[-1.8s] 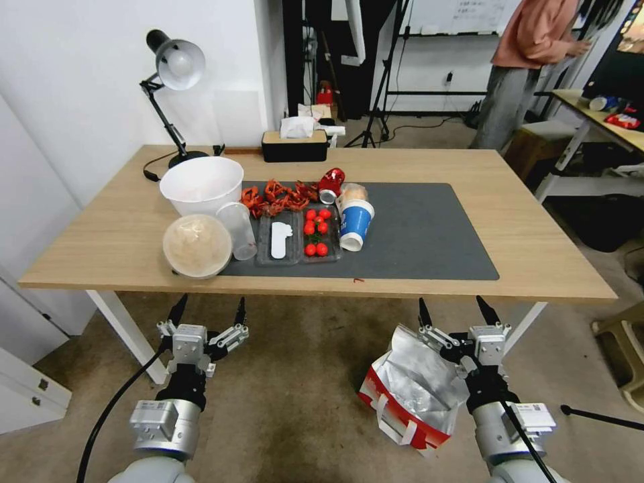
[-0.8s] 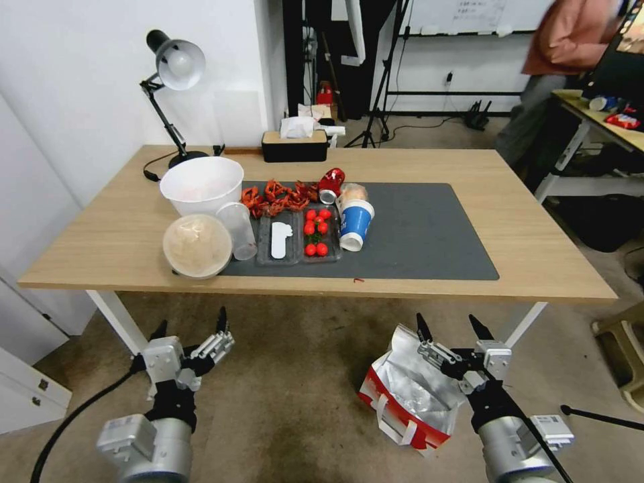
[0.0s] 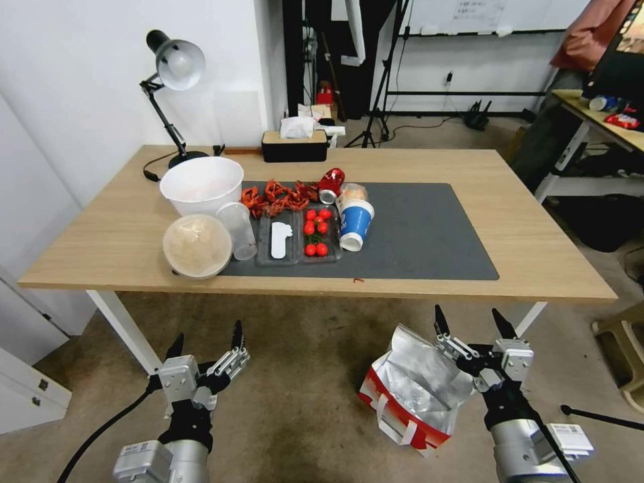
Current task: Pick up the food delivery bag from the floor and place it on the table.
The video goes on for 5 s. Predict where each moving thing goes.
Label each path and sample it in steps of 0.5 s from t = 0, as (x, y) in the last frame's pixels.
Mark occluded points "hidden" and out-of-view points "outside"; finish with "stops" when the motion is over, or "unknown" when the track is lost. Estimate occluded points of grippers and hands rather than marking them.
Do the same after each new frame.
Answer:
red and white insulated delivery bag: (415, 390) (416, 388) (417, 386) (417, 384) (418, 382) (419, 380) (420, 377) (422, 375) (424, 372) (427, 368) (428, 365)

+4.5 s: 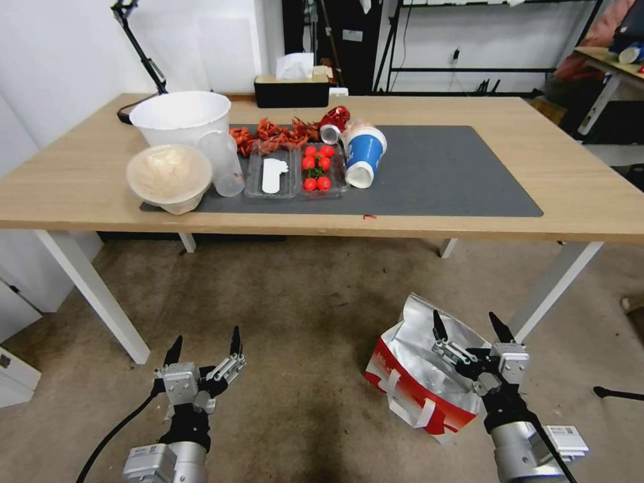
red and white insulated delivery bag: (427, 368) (428, 365) (430, 363) (433, 360) (435, 357) (439, 353) (443, 349) (446, 345) (449, 342) stops
robot's left gripper: (207, 342) (208, 341) (209, 341) (209, 342) (210, 343) (210, 344) (214, 345) (216, 344) (215, 344) (214, 344) (219, 336)
robot's right gripper: (466, 322) (467, 322) (467, 322) (467, 323) (467, 323) (468, 323) (468, 326) (468, 326) (468, 328) (469, 327) (463, 295)

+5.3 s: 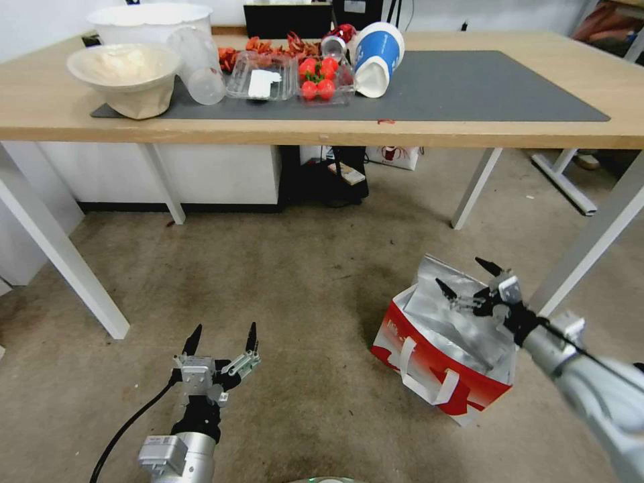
red and white insulated delivery bag: (451, 339) (451, 339) (451, 340) (451, 340) (451, 341) (453, 344) (439, 359) (427, 384) (427, 397) (432, 401) (434, 405)
robot's left gripper: (225, 334) (225, 339) (226, 343) (227, 343) (227, 343) (223, 342) (217, 339) (206, 329) stops
robot's right gripper: (463, 275) (462, 274) (462, 281) (462, 296) (460, 293) (461, 298) (441, 296) (411, 313) (421, 297) (420, 300) (420, 314)

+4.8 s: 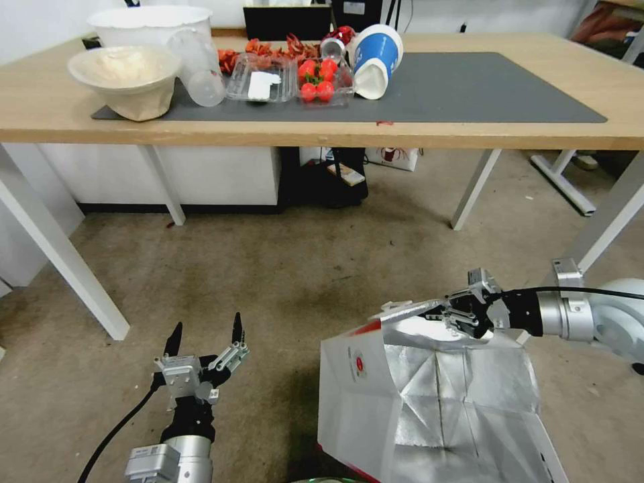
robot's left gripper: (208, 328) (214, 330) (215, 329) (216, 331) stops
robot's right gripper: (421, 309) (419, 320) (418, 320) (417, 322) stops

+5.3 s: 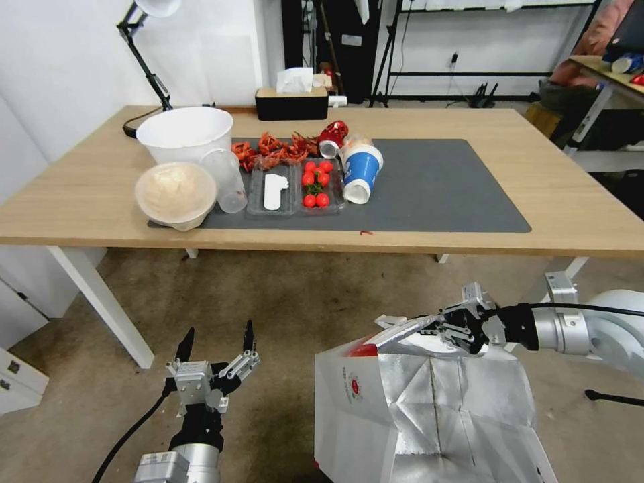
red and white insulated delivery bag: (431, 411) (431, 410) (431, 410) (431, 410) (431, 410) (431, 411) (431, 411) (429, 411) (426, 413) (421, 405) (412, 372)
robot's right gripper: (415, 325) (416, 323) (416, 322) (416, 324) (415, 325) (415, 324) (415, 325) (415, 326) (412, 331) (412, 323) (426, 263)

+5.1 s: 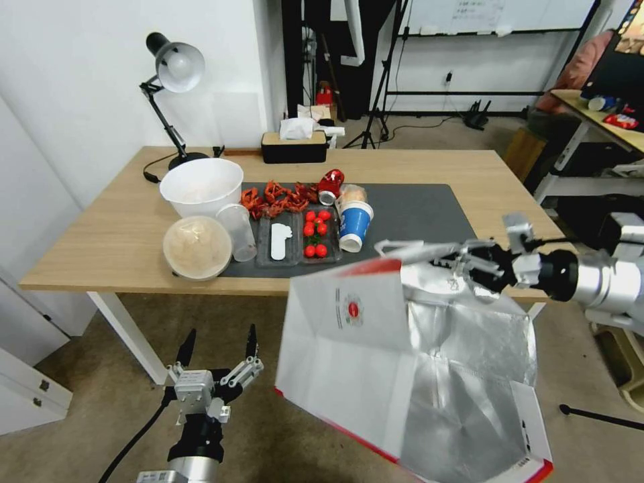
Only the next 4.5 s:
red and white insulated delivery bag: (411, 364) (391, 290) (386, 217) (435, 154) (470, 141) (480, 164) (478, 178) (469, 178) stops
robot's left gripper: (221, 338) (220, 340) (221, 340) (223, 342) (226, 345) (226, 346) (227, 344) (228, 346) (231, 350) (232, 352)
robot's right gripper: (429, 253) (434, 197) (461, 106) (519, 78) (560, 102) (561, 142) (557, 158) (542, 166) stops

